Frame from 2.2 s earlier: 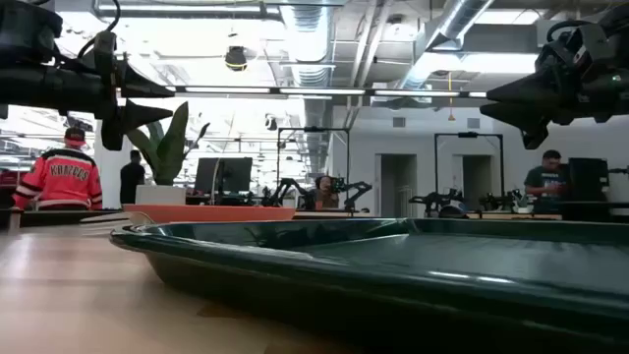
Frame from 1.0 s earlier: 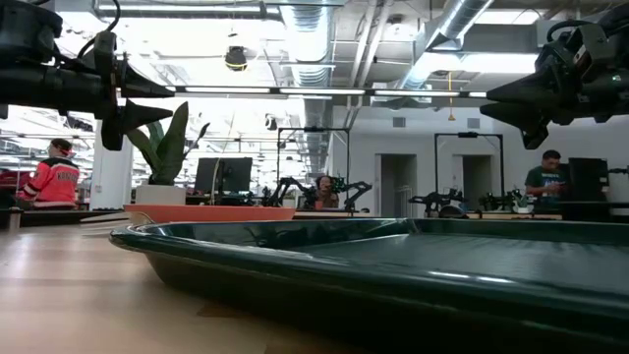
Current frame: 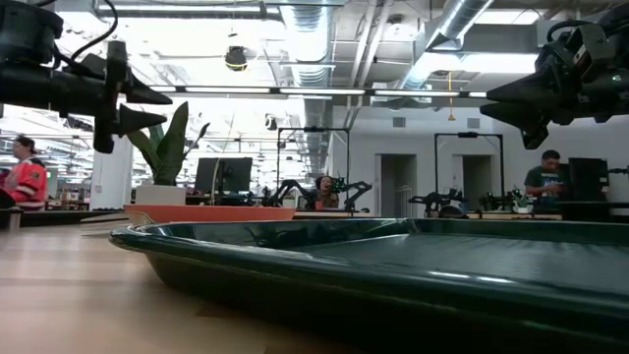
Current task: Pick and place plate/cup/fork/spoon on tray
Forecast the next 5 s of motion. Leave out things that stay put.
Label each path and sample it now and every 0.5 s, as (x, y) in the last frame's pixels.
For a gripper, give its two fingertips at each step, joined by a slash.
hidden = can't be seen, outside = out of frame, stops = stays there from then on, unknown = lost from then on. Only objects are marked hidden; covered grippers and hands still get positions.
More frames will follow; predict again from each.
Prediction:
robot's left gripper: (166, 118)/(171, 103) (161, 126)/(167, 110) (173, 85)/(171, 63) (154, 30)/(144, 6) (153, 21)/outside outside (188, 76)/(203, 57) (150, 131)/(172, 123) (143, 152)/(167, 148) (130, 198)/(156, 191) (134, 218)/(158, 210)
robot's right gripper: (489, 99)/(483, 114) (489, 99)/(483, 114) (487, 102)/(482, 115) (481, 98)/(481, 118) (484, 65)/(481, 88) outside/(500, 19) (475, 25)/(487, 46) (457, 92)/(475, 104) (449, 121)/(469, 130) stops

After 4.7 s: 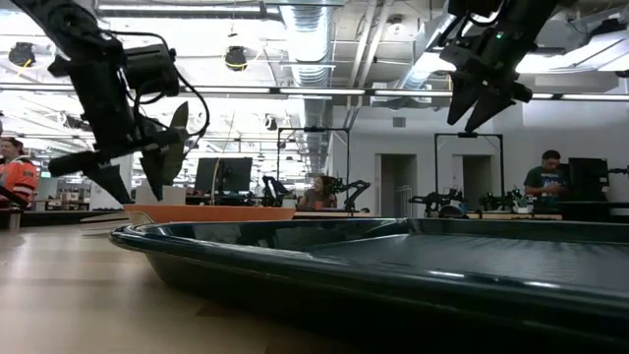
orange-red plate: (209, 214) (224, 202) (240, 190) (258, 167) (288, 101) (340, 74) (405, 73) (443, 108) (441, 139) (424, 153) (448, 100)
robot's left gripper: (133, 209)/(160, 201) (134, 221)/(148, 217) (163, 209)/(163, 209) (198, 175)/(198, 175) (228, 127)/(228, 127) (249, 138)/(249, 138) (273, 157)/(273, 157) (289, 186)/(289, 186) (262, 195)/(262, 195) (240, 202)/(240, 202) (273, 177)/(273, 177)
robot's right gripper: (450, 123)/(469, 130) (450, 123)/(469, 130) (450, 123)/(469, 130) (450, 123)/(470, 131) (451, 125)/(471, 133) (437, 115)/(456, 128) (446, 102)/(466, 116) (448, 92)/(465, 108) stops

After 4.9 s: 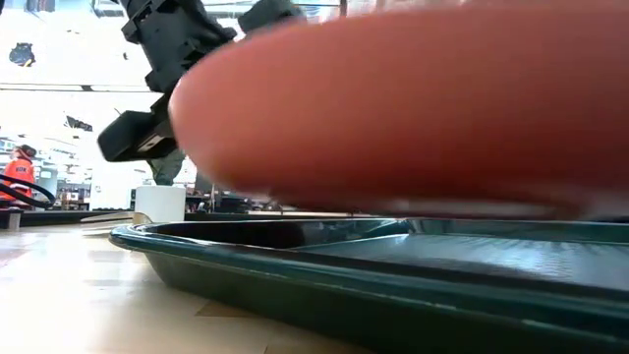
orange-red plate: (440, 112) (477, 53) (536, 90) (560, 140) (559, 187) (557, 218) (555, 236) stops
robot's left gripper: (259, 191)/(259, 191) (318, 126)/(318, 126) (377, 135)/(377, 135) (428, 201)/(428, 201) (429, 211)/(431, 210) (406, 223)/(459, 201) (384, 229)/(473, 189) (283, 99)/(353, 51) outside outside outside
robot's right gripper: (449, 91)/(463, 108) (449, 92)/(463, 107) (450, 92)/(464, 108) (451, 93)/(465, 109) (450, 92)/(465, 108) (451, 93)/(465, 109) (451, 93)/(465, 109) (451, 93)/(465, 109) (450, 93)/(465, 108) (448, 97)/(462, 113) (445, 109)/(460, 123)

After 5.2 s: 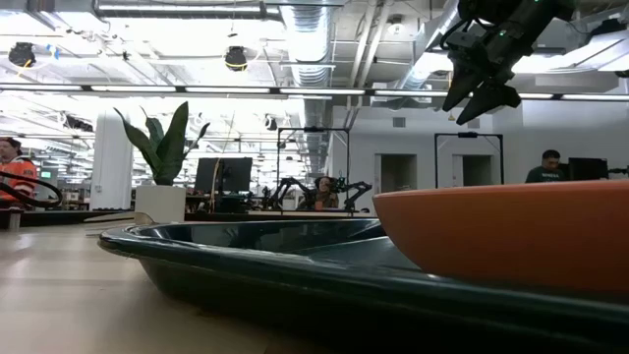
yellow-orange cup: hidden hidden hidden hidden (269, 41) (272, 87) (272, 105) (252, 126) (253, 133) stops
robot's left gripper: outside outside outside outside (210, 39)/(210, 39) (235, 81)/(235, 81) (224, 83)/(225, 83) (213, 114)/(213, 114) (221, 112)/(225, 109) (220, 99)/(236, 83) (216, 36)/(230, 16)

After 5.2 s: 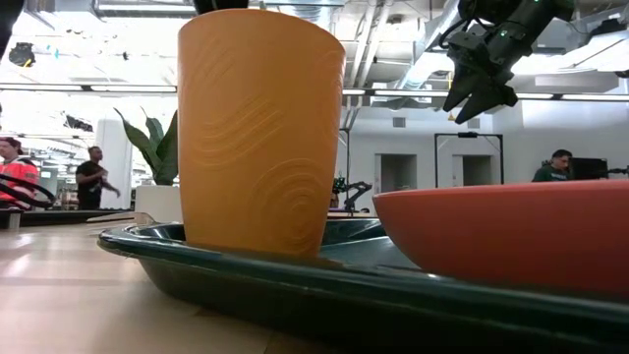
fork with pink handle: (163, 222) (163, 222) (163, 222) (163, 222) (163, 222) (163, 222) (163, 222) (166, 222) (170, 222) (174, 221) (217, 174)
robot's left gripper: (223, 58)/(232, 44) (167, 48)/(168, 36) (121, 130)/(109, 124) (167, 184)/(164, 184) (139, 191)/(138, 189) (126, 198)/(122, 197) (103, 218)/(99, 219) (109, 204)/(110, 202) (96, 230)/(92, 233) (110, 229)/(110, 230) (139, 198)/(139, 198)

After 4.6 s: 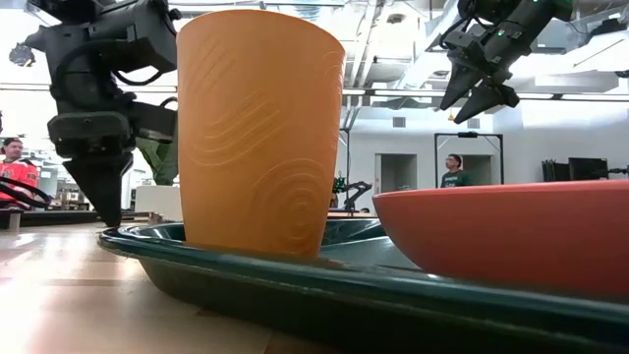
fork with pink handle: (175, 221) (227, 163) (279, 104) (336, 107) (395, 133) (444, 157) (480, 173) (501, 183) hidden hidden hidden
robot's left gripper: (115, 229)/(115, 229) (154, 177)/(154, 177) (227, 100)/(227, 100) (287, 107)/(287, 107) (338, 133)/(338, 133) (377, 167)/(377, 167) (394, 179)/(394, 179) (405, 193)/(405, 193) (415, 217)/(415, 217) (424, 216)/(426, 212) (408, 162)/(416, 146)
robot's right gripper: (442, 108)/(458, 122) (442, 108)/(457, 122) (441, 107)/(457, 121) (442, 108)/(458, 122) (446, 111)/(463, 123) (447, 112)/(464, 124) (447, 112)/(464, 124) (448, 113)/(465, 125) (450, 114)/(468, 126) stops

